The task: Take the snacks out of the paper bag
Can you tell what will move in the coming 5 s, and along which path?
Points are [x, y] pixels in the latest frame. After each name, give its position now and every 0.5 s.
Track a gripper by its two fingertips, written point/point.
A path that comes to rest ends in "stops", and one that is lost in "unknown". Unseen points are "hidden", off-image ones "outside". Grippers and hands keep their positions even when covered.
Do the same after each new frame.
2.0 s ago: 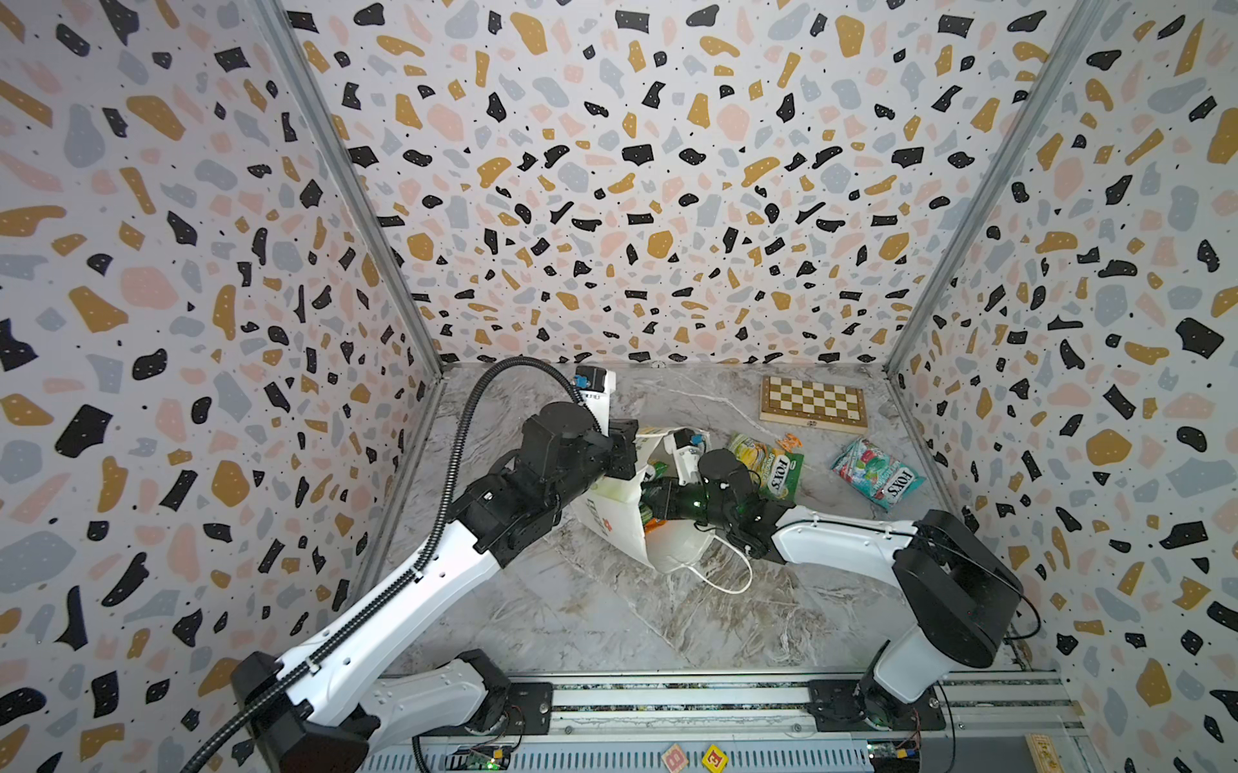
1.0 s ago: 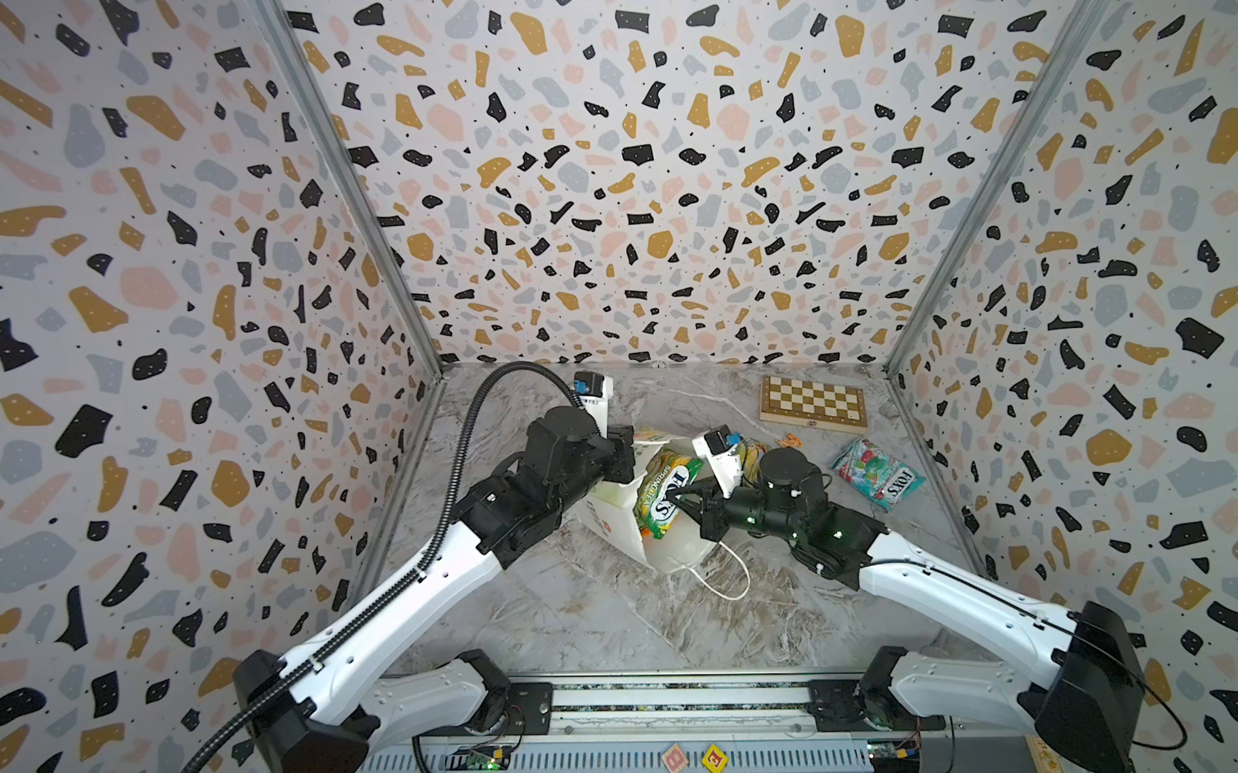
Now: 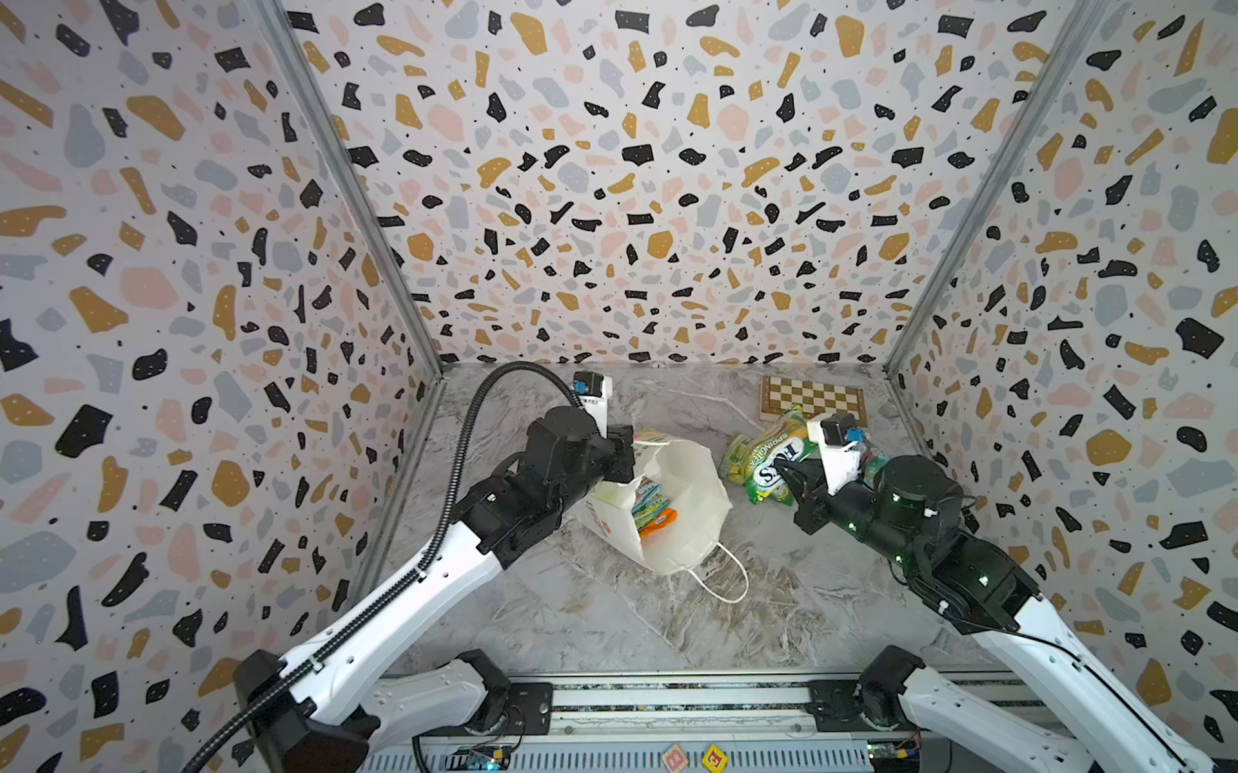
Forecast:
green and yellow Fox's packet: [768, 460] [761, 479] [754, 499] [745, 518] [743, 526] stops
robot's right gripper: [775, 465]/[776, 465] [791, 477]/[792, 477] [751, 503]/[751, 503] [747, 516]/[747, 516] [757, 519]/[778, 515] [770, 492]/[795, 489] [705, 518]/[719, 501] [662, 544]/[675, 529] [648, 525]/[663, 517] [642, 507]/[657, 508] [639, 496]/[651, 499]

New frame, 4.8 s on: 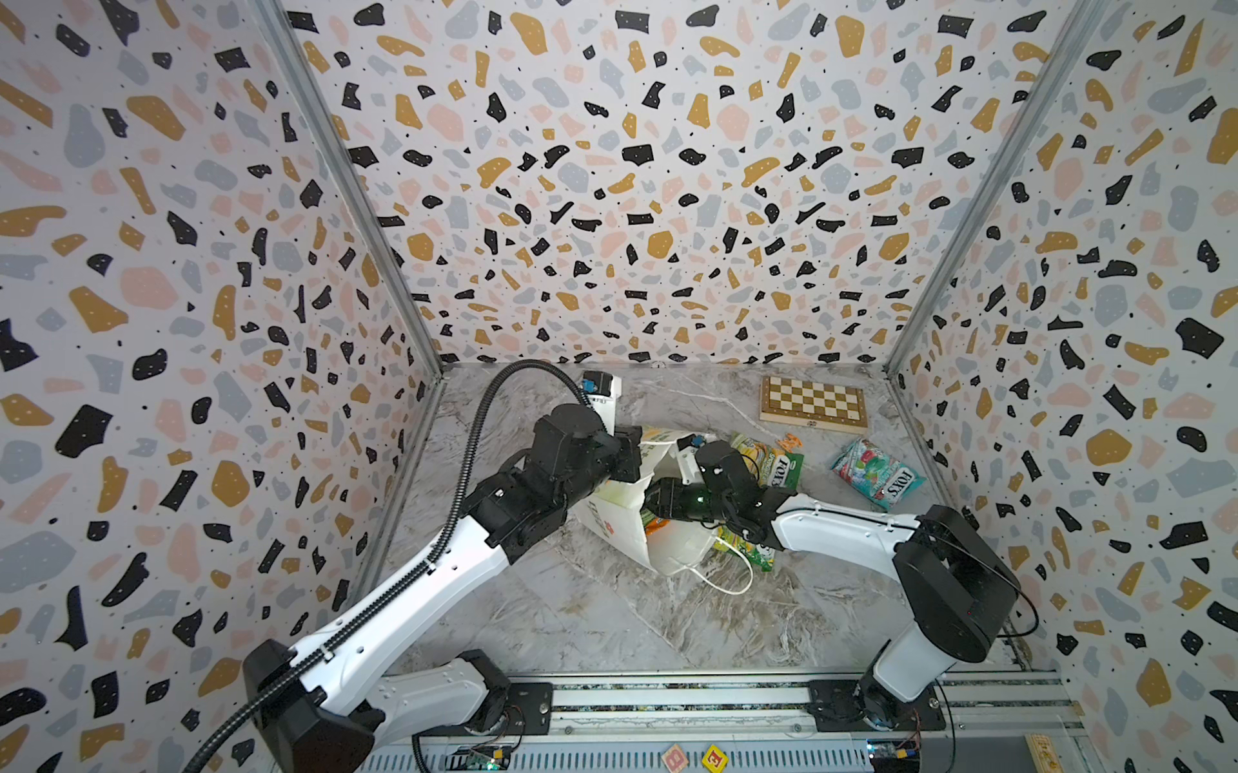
teal Fox's packet: hidden hidden hidden hidden hidden [646, 496] [657, 490] [670, 481] [696, 465] [736, 446] [817, 461]
robot's right gripper: [638, 497]/[650, 499] [636, 492]/[649, 496] [635, 493]/[648, 498] [627, 489]/[631, 491] [631, 494]/[632, 494] [639, 492]/[639, 492] [652, 492]/[652, 491] [670, 481]/[670, 481] [699, 467]/[700, 466] [738, 445]/[738, 445] [837, 440]/[837, 440]

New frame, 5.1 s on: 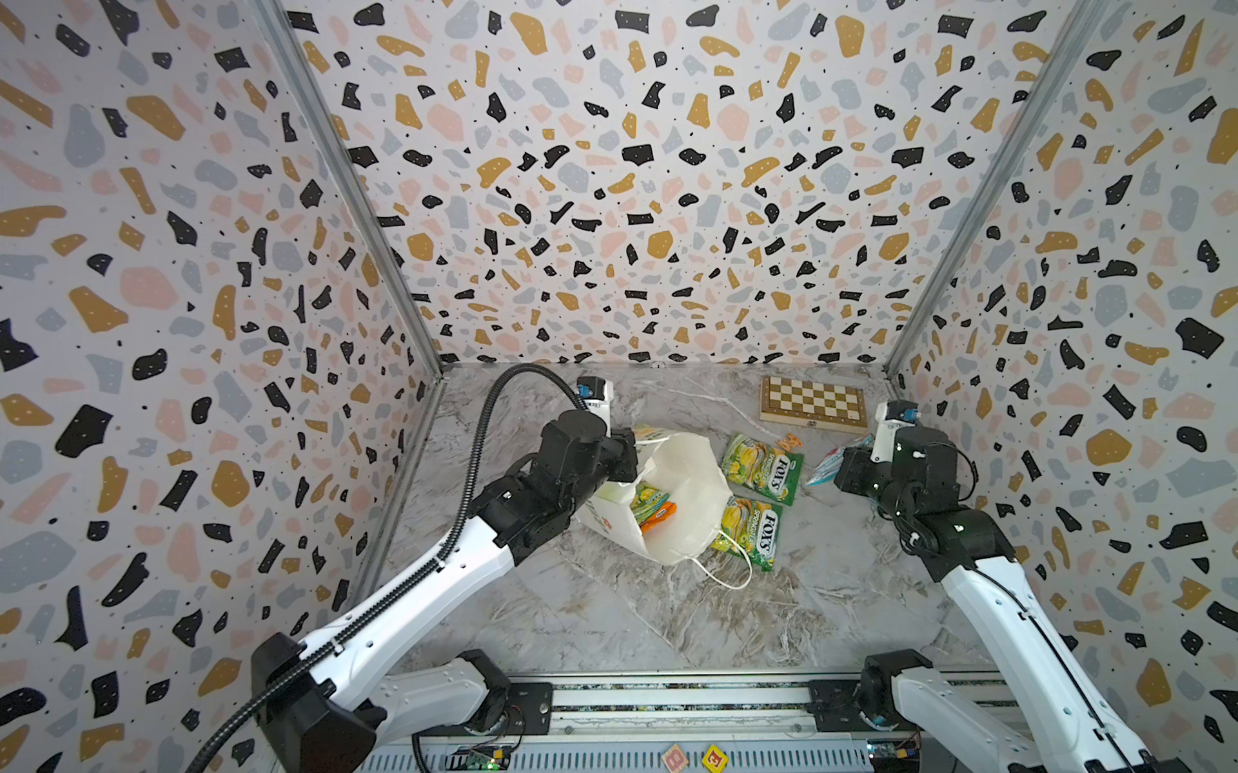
teal Fox's packet: [839, 466] [835, 485] [832, 496] [835, 511] [843, 532] stops
robot's right gripper: [842, 452]/[843, 452] [832, 481]/[832, 481] [830, 487]/[831, 488] [838, 485]/[859, 495] [868, 470]/[895, 484] [790, 466]/[809, 466] [709, 503]/[723, 490] [663, 539]/[676, 524] [656, 526]/[674, 516] [649, 510]/[668, 507] [643, 495]/[663, 495]

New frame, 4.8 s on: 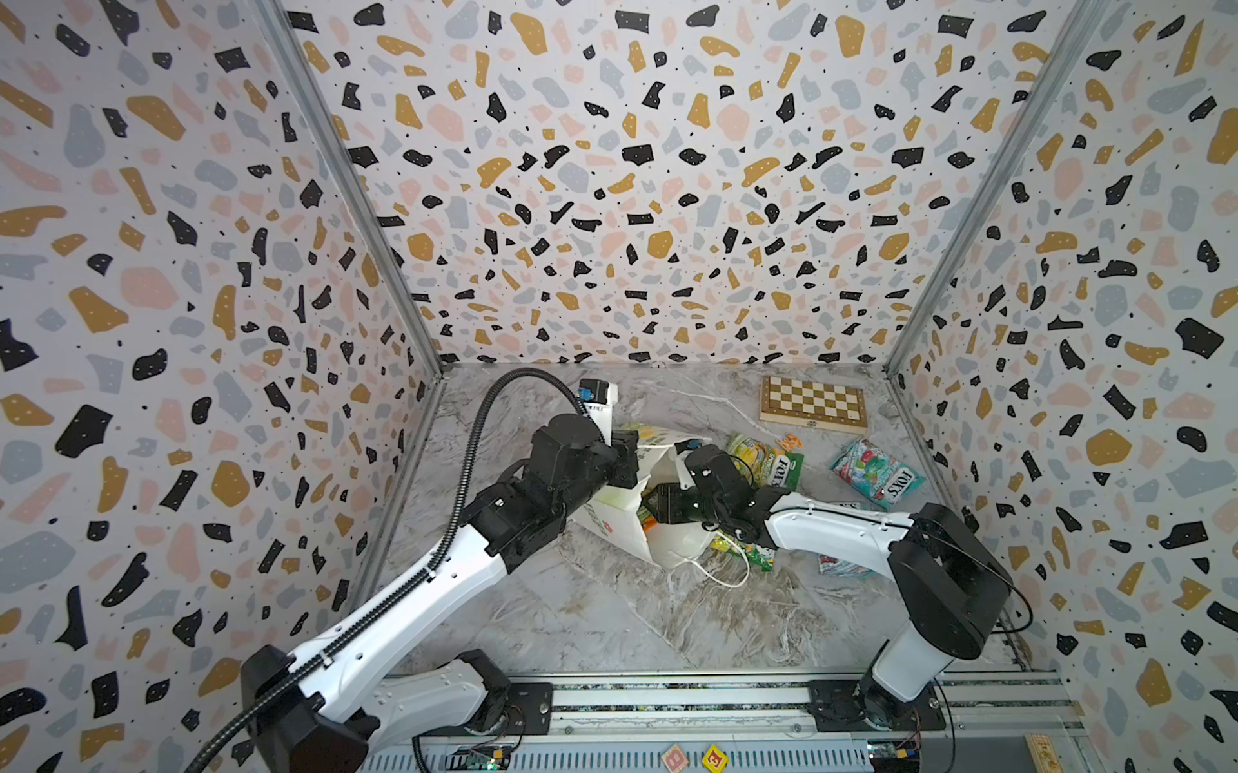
robot's left gripper: [636, 434]/[637, 434] [639, 435]/[640, 435] [640, 435]/[641, 436] [640, 435]/[641, 435] [639, 435]/[640, 435] [648, 432]/[649, 432] [666, 429]/[667, 429] [669, 427]/[670, 427] [650, 422]/[651, 422] [630, 418]/[631, 418] [620, 416]/[621, 416]
robot's right gripper: [643, 499]/[663, 499] [642, 497]/[663, 498] [636, 500]/[657, 503] [626, 500]/[641, 504] [626, 499]/[643, 504] [626, 499]/[644, 505] [618, 497]/[632, 504] [624, 501]/[624, 501] [638, 495]/[638, 495] [651, 488]/[651, 488] [652, 472]/[653, 472]

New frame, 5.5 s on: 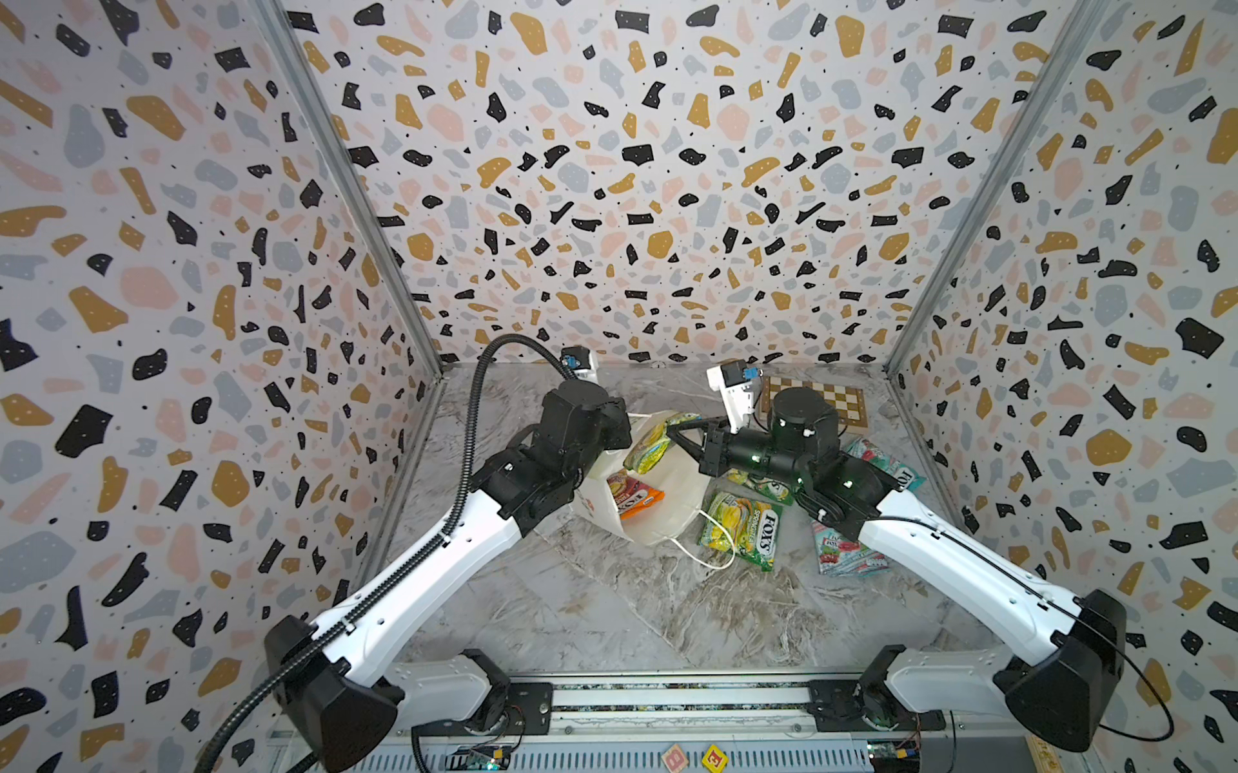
white paper bag: [636, 477] [629, 464] [627, 461] [624, 460] [621, 458] [619, 456] [619, 457] [620, 461] [622, 474] [621, 480] [617, 483]
green and yellow Fox's packet: [654, 444] [701, 394] [729, 399] [718, 417] [704, 424] [698, 431] stops
robot's left gripper: [612, 401]/[613, 401] [595, 392]/[596, 392] [597, 389]/[598, 389] [595, 385]/[596, 385] [585, 382]/[586, 382] [583, 381]/[584, 381] [584, 381]/[585, 381] [594, 382]/[595, 382] [608, 385]/[609, 385] stops
robot's right gripper: [668, 435]/[668, 435] [716, 377]/[716, 377] [754, 377]/[755, 377] [726, 404]/[727, 404] [702, 413]/[702, 413] [711, 422]/[718, 425] [711, 423]/[731, 426] [729, 412]/[752, 410] [694, 458]/[709, 442] [641, 527]/[652, 503] [628, 544]/[645, 523]

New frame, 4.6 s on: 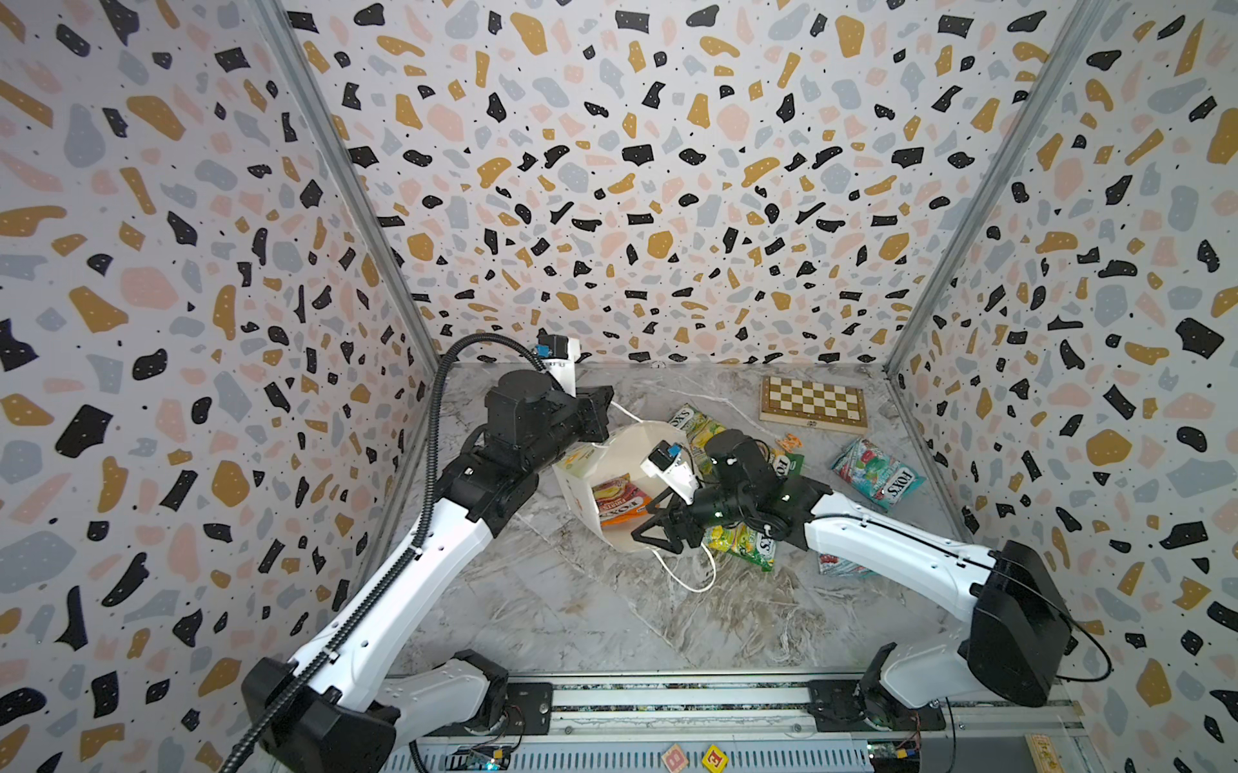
white paper bag: [621, 481] [615, 484] [613, 485] [611, 481] [611, 483] [613, 483] [613, 482] [612, 477] [608, 468] [605, 461] [602, 456]
orange snack packet: [621, 501] [622, 501] [623, 500] [623, 499] hidden hidden hidden [627, 481] [631, 471] [643, 428] [681, 383]
robot's left gripper: [611, 390]/[612, 390] [603, 394]/[604, 394] [601, 406]/[602, 406] [613, 405]/[614, 405] [626, 398]/[627, 398] [640, 394]/[641, 394] [637, 394]/[638, 394] [610, 396]/[612, 395] [595, 386]/[596, 386] [591, 382]/[592, 382] [574, 373]/[575, 373]
robot's right gripper: [634, 536]/[646, 512] [629, 542]/[647, 522] [626, 525]/[650, 510] [617, 507]/[638, 507] [612, 506]/[634, 510] [609, 498]/[625, 504] [615, 499]/[616, 500] [621, 480]/[622, 480] [631, 472]/[631, 472] [636, 421]/[636, 421] [675, 374]/[676, 374]

